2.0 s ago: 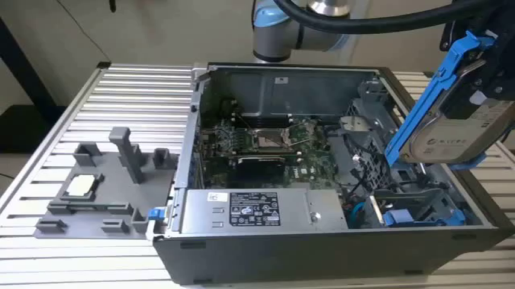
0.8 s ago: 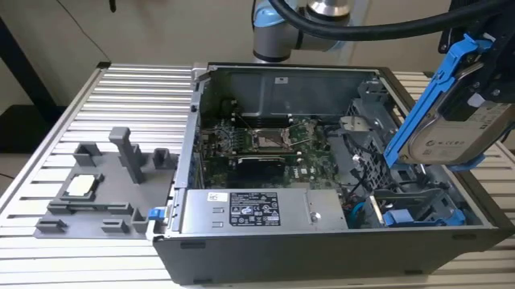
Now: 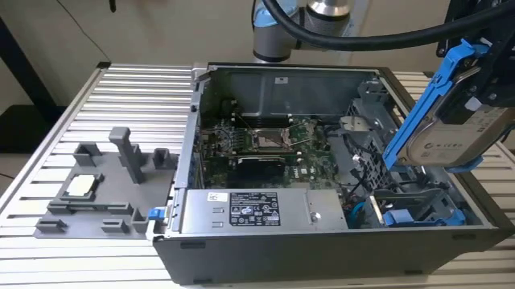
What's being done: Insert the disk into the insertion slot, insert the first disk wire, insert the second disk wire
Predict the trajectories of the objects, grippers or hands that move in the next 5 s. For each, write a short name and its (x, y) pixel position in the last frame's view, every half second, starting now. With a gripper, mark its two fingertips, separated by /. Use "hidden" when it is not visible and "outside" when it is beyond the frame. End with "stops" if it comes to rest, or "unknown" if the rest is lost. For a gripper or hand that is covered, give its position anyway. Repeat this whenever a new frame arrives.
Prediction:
hard disk in blue caddy: (464, 115) (463, 118) (462, 121) (460, 124) (459, 127) (457, 131) (456, 134) (454, 137) (453, 141) (451, 144) (450, 148)
gripper: (439, 107)/(451, 121) (437, 109)/(449, 123) (436, 112)/(448, 126) (435, 115)/(447, 129) (435, 118)/(447, 133) (435, 123)/(447, 137) (435, 126)/(446, 141) (434, 129)/(445, 144) (432, 132)/(443, 147) (430, 136)/(441, 150) (429, 139)/(439, 153)

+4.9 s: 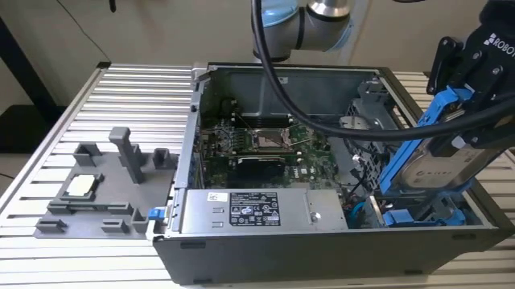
hard disk in blue caddy: (450, 147) (449, 150) (447, 154) (445, 158) (443, 161) (443, 163) (442, 164) (441, 166) (440, 168) (437, 171) (434, 176)
gripper: (429, 138)/(440, 153) (427, 141)/(437, 156) (425, 146)/(435, 160) (423, 150)/(433, 164) (422, 153)/(432, 168) (422, 155)/(432, 170) (422, 156)/(432, 171) (421, 158)/(431, 173) (421, 159)/(431, 174) (418, 163)/(427, 177) (414, 167)/(423, 181)

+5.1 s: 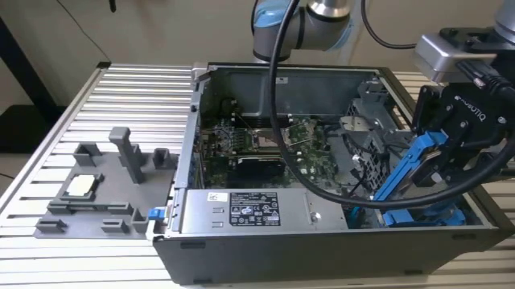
hard disk in blue caddy: (433, 177) (430, 182) (426, 188) (418, 198) (410, 208) (405, 214) stops
gripper: (414, 168)/(423, 182) (411, 171)/(420, 186) (408, 175)/(416, 189) (408, 175)/(416, 189) (407, 174)/(417, 191) (407, 173)/(418, 192) (411, 167)/(423, 186) (415, 161)/(427, 180) (423, 160)/(436, 179) (432, 157)/(446, 176) (431, 155)/(446, 174)

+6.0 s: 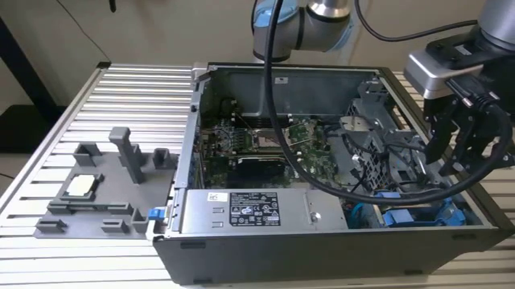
gripper: (432, 153)/(447, 171) (430, 150)/(444, 168) (428, 149)/(443, 166) (429, 149)/(443, 166) (428, 149)/(443, 166) (429, 149)/(442, 166) (433, 155)/(437, 160) stops

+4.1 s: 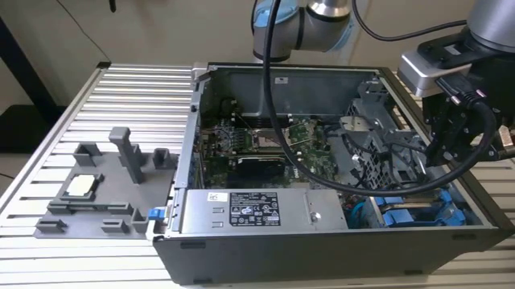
gripper: (433, 155)/(437, 160) (435, 156)/(439, 161) (436, 157)/(441, 162) (436, 159)/(440, 164) (436, 161)/(440, 167) (437, 164)/(441, 169) (436, 166)/(440, 171) (435, 167)/(438, 173) stops

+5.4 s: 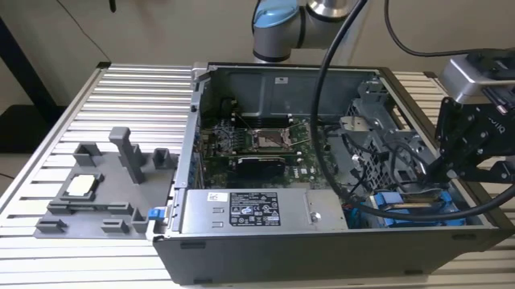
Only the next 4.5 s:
gripper: (434, 172)/(437, 178) (433, 176)/(437, 182) (434, 178)/(437, 183) (432, 179)/(436, 185) (432, 180)/(435, 186) (431, 181)/(434, 187) stops

